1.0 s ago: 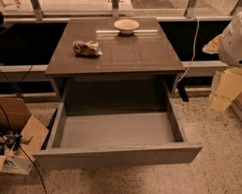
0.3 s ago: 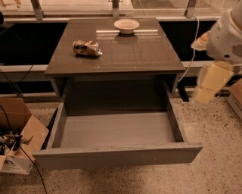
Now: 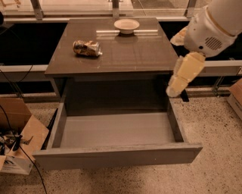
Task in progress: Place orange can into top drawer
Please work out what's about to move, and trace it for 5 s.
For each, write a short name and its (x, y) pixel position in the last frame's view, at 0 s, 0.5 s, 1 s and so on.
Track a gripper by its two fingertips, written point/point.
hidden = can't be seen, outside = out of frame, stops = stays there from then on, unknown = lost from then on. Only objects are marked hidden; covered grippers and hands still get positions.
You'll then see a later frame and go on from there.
robot gripper: (171, 94)/(171, 41) (146, 81)/(150, 38) (132, 72)/(137, 34) (119, 69)/(129, 35) (106, 61)/(122, 32) (101, 53)/(119, 28) (95, 47)/(115, 25) (87, 49)/(106, 28) (78, 53)/(96, 32) (77, 55)/(92, 38) (79, 55)/(85, 44)

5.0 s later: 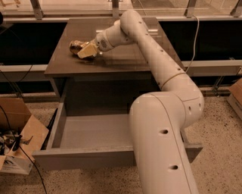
orange can: (83, 50) (86, 50) (90, 49) (84, 59) (81, 74) (79, 83) (76, 91) (83, 102) (92, 111) (97, 121) (98, 125)
robot gripper: (79, 55)/(85, 44) (84, 55)/(88, 44) (88, 53)/(92, 42) (84, 65)/(87, 51) (80, 79)/(83, 65) (79, 89)/(82, 75) (76, 95)/(80, 82) (84, 106)/(87, 94) (93, 115)/(95, 103) (98, 126)/(100, 113) (98, 131)/(101, 114)

